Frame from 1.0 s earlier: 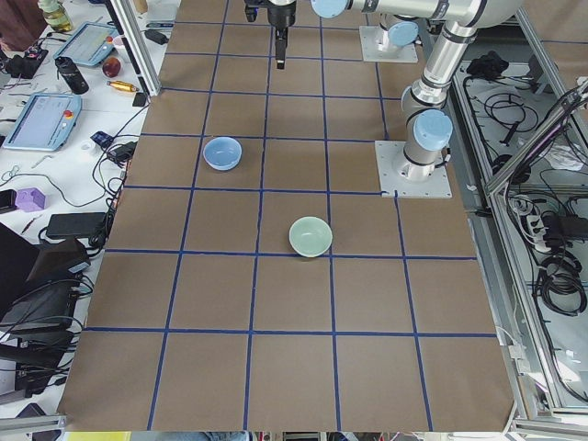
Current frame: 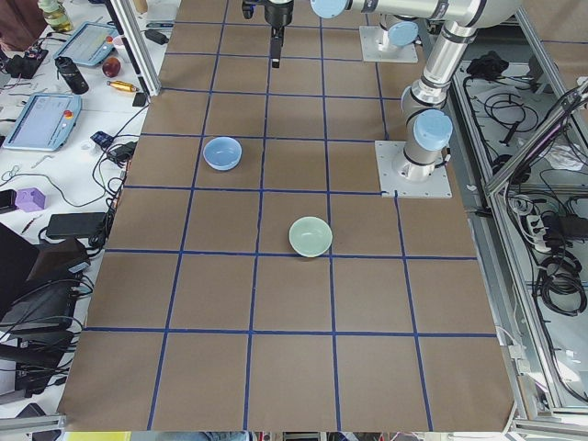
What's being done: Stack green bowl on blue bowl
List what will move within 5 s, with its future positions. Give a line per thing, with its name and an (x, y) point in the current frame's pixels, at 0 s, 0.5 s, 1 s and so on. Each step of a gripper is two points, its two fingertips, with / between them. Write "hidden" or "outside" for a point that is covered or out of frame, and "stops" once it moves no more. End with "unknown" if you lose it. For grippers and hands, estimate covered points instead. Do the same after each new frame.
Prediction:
green bowl: (311, 236) (311, 236) (311, 236) (311, 236) (311, 236) (311, 236) (311, 236) (311, 236) (309, 235) (291, 214) (265, 186)
robot gripper: (276, 68)/(276, 62) (276, 76)/(276, 71) (280, 120)/(278, 113) (284, 163)/(281, 155) (292, 204)/(290, 194) (301, 244)/(299, 233) (305, 266)/(304, 255) (304, 266)/(305, 255) (303, 264)/(304, 256) (285, 241)/(286, 234) (259, 209)/(260, 203)

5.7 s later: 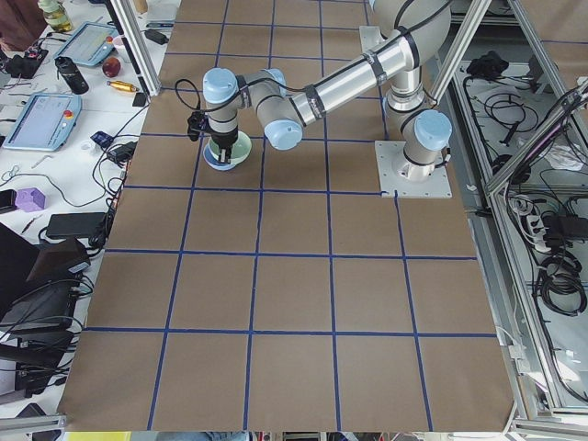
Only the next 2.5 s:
robot gripper: (224, 164)/(225, 160) (217, 155)/(218, 151) (214, 159)/(216, 153) (218, 155)/(220, 147) (240, 116)/(240, 109) (261, 77)/(260, 72)

